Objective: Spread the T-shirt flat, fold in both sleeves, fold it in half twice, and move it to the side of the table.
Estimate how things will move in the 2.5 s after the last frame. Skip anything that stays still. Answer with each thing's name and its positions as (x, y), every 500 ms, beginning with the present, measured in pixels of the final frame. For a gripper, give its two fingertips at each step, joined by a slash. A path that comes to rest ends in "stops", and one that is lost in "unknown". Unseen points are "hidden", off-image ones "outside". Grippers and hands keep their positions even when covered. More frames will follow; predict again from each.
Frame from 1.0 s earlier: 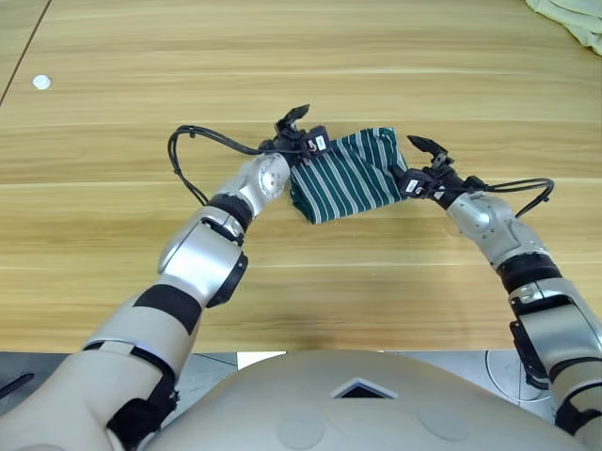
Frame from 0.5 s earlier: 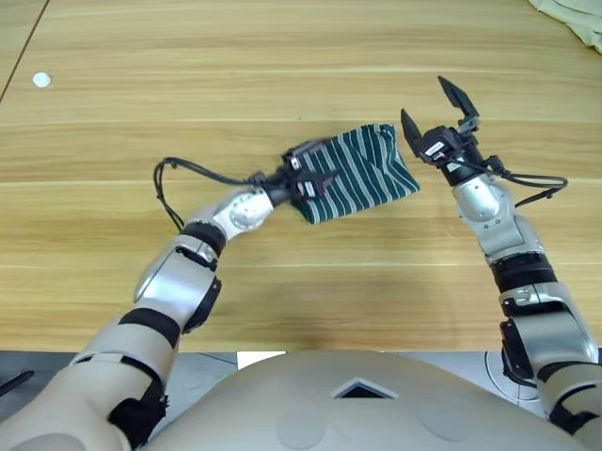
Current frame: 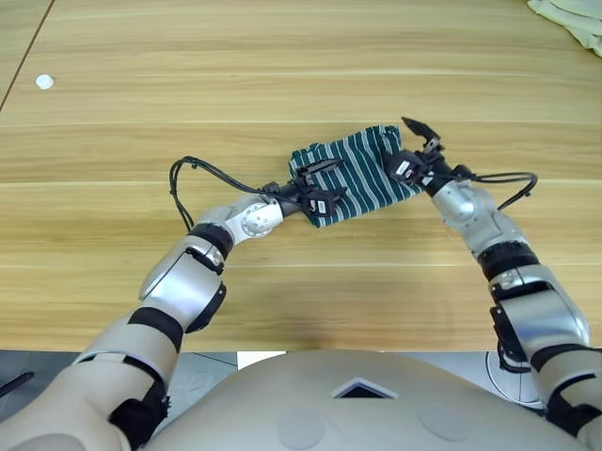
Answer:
green striped T-shirt: (352, 174) (355, 173) (355, 168) (388, 168) (469, 186) (551, 203)
left gripper: (343, 161)/(347, 188) (329, 134)/(342, 163) (262, 78)/(299, 103) (197, 62)/(248, 77) (192, 86)/(243, 96) (187, 111)/(238, 115)
right gripper: (383, 151)/(402, 116) (382, 111)/(410, 79) (345, 135)/(371, 115) (362, 136)/(386, 128) (370, 134)/(399, 125) (378, 132)/(412, 123)

